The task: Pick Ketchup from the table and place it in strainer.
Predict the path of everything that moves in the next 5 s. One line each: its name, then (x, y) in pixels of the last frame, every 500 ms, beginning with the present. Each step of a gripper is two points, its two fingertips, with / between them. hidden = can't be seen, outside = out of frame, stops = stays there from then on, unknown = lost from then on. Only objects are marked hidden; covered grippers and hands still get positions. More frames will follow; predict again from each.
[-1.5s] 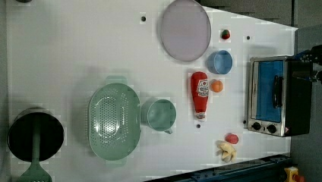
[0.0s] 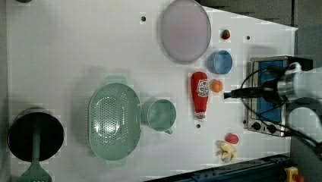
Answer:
red ketchup bottle: (200, 95) (200, 95) (200, 95) (202, 94) (218, 91) (235, 88) (210, 96) (180, 106) (149, 116) (138, 116) (126, 115)
robot gripper: (224, 96)/(246, 94) (213, 94)/(232, 95) (199, 95)/(217, 95) (192, 102)/(209, 101) (208, 99)/(226, 100) (224, 96)/(243, 98) (198, 105)/(218, 107) (167, 114)/(188, 117) (135, 124)/(157, 128) (143, 119)/(167, 123) (150, 114)/(176, 118)

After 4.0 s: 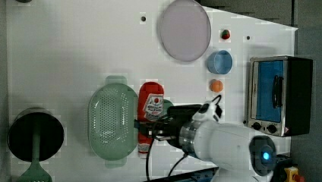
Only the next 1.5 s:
red ketchup bottle: (149, 116) (138, 116) (126, 115) (114, 115)
robot gripper: (135, 124)/(157, 128) (143, 119)/(167, 123) (150, 114)/(176, 118) (157, 109)/(185, 113)

